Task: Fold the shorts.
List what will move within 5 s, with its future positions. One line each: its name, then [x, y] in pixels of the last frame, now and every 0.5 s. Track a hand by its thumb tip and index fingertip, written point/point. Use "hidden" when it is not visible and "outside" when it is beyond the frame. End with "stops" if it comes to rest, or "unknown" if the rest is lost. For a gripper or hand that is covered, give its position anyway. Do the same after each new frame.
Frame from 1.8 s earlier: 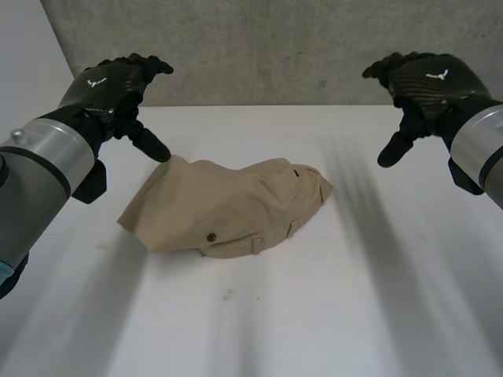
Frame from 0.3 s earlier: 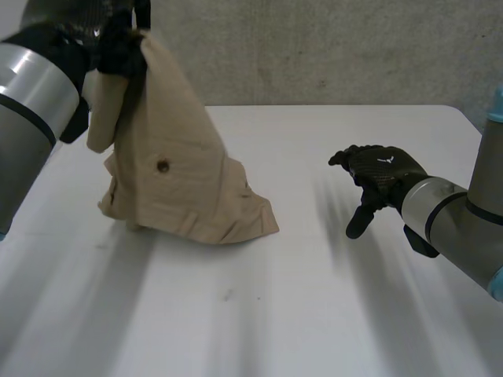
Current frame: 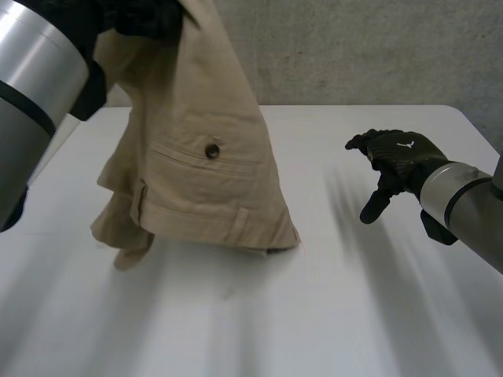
khaki shorts: [193, 141] [232, 224] [243, 217] [245, 215] [245, 213] [259, 204] [268, 211] [271, 227] [271, 229] [272, 232] [268, 234]
left robot hand: [169, 27]/[174, 0] [238, 118]/[248, 88] [216, 114]/[227, 38] [171, 231]/[188, 159] [154, 246]/[163, 214] [136, 191]/[141, 169] [146, 187]/[154, 151] [170, 225]/[183, 170] [169, 255]/[181, 204] [170, 256]/[181, 211] [165, 242]/[173, 210]
right robot hand: [365, 218]/[347, 147] [365, 219]/[347, 147] [369, 222]/[345, 148] [323, 292]/[270, 219] [304, 279]/[273, 233] [345, 207]/[329, 180] [366, 183]/[352, 148] [366, 209]/[346, 155] [359, 257]/[333, 207] [357, 232]/[342, 202] [364, 261]/[345, 223]

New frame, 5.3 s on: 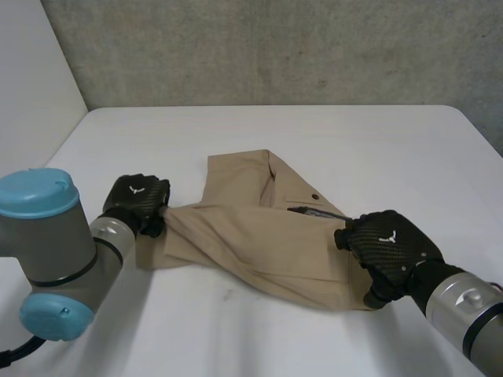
khaki shorts: [263, 236] [260, 240] [251, 250] [245, 258] [247, 255] [247, 255] [247, 255] [244, 247] [251, 218] [275, 186] [282, 136]
left robot hand: [160, 225]/[165, 206] [155, 223]/[161, 203] [141, 218]/[149, 196] [163, 231]/[172, 212] [165, 221]/[171, 202] [166, 219]/[171, 200] [166, 219]/[172, 200] [165, 221]/[171, 202] [152, 206]/[160, 179] [149, 159]/[158, 124] [166, 104]/[172, 72]
right robot hand: [370, 302]/[340, 244] [370, 288]/[345, 234] [395, 222]/[372, 174] [340, 338]/[305, 267] [342, 343]/[324, 295] [340, 335]/[316, 286] [332, 350]/[307, 306] [343, 306]/[324, 273] [396, 208]/[378, 180] [437, 119]/[420, 96] [417, 80]/[405, 57]

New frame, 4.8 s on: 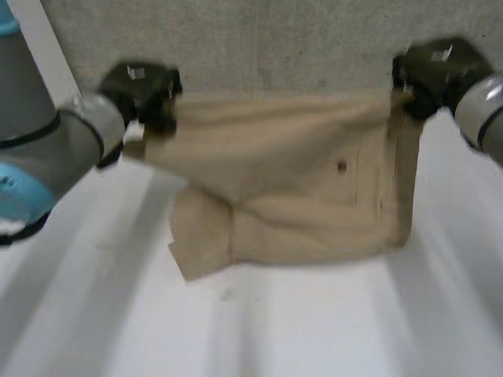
khaki shorts: [287, 179] [275, 71] [266, 198] [266, 200] [266, 200] [266, 201] stops
left robot hand: [169, 126]/[176, 96] [161, 71]/[166, 35] [178, 233]/[191, 191] [169, 270]/[187, 220] [166, 263]/[178, 232] [154, 252]/[165, 226] [160, 256]/[171, 230] [166, 261]/[177, 234] [171, 268]/[185, 236] [171, 270]/[185, 237] [169, 267]/[181, 240]
right robot hand: [412, 108]/[398, 86] [424, 38]/[415, 12] [376, 220]/[363, 203] [378, 229]/[365, 213] [377, 233]/[363, 216] [379, 233]/[365, 216] [379, 236]/[365, 219] [379, 239]/[365, 223] stops

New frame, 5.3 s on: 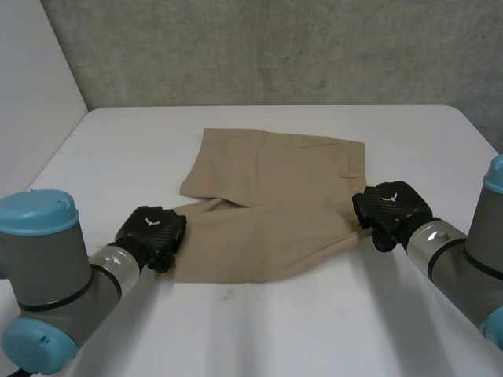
khaki shorts: [267, 205] [267, 206] [271, 216] [276, 234] [282, 252] [287, 225] [293, 215] [294, 218] [302, 219] [322, 221] [318, 225]
left robot hand: [168, 265]/[178, 242] [170, 275]/[183, 245] [165, 276]/[179, 244] [155, 271]/[169, 240] [146, 266]/[159, 236] [191, 185]/[199, 165] [212, 171]/[230, 124] [200, 209]/[222, 143] [183, 243]/[202, 175] [173, 244]/[190, 173] [168, 230]/[184, 157]
right robot hand: [380, 242]/[364, 225] [380, 242]/[364, 225] [385, 255]/[366, 237] [394, 277]/[369, 256] [404, 300]/[373, 275] [395, 217]/[376, 193] [399, 193]/[387, 145] [398, 229]/[388, 183] [379, 247]/[366, 218] [348, 212]/[323, 180] [289, 216]/[244, 162]

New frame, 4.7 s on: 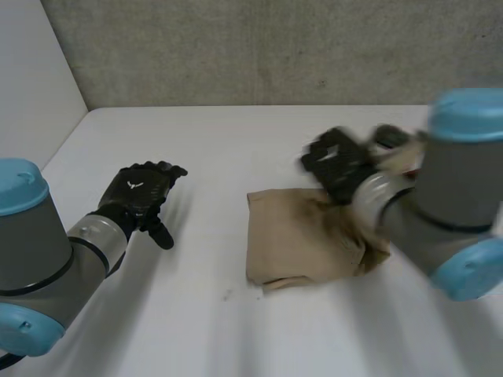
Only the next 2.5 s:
khaki shorts: [330, 221] [314, 226] [314, 226] [313, 228] [309, 232] [304, 237]
left robot hand: [168, 245]/[185, 173] [186, 226]/[204, 154] [265, 229]/[291, 165] [288, 230]/[311, 186] [280, 228]/[303, 175] [271, 227]/[296, 163]
right robot hand: [336, 198]/[306, 165] [291, 217]/[248, 154] [365, 204]/[348, 131] [371, 230]/[355, 162] [354, 231]/[333, 168] [336, 233]/[312, 175]

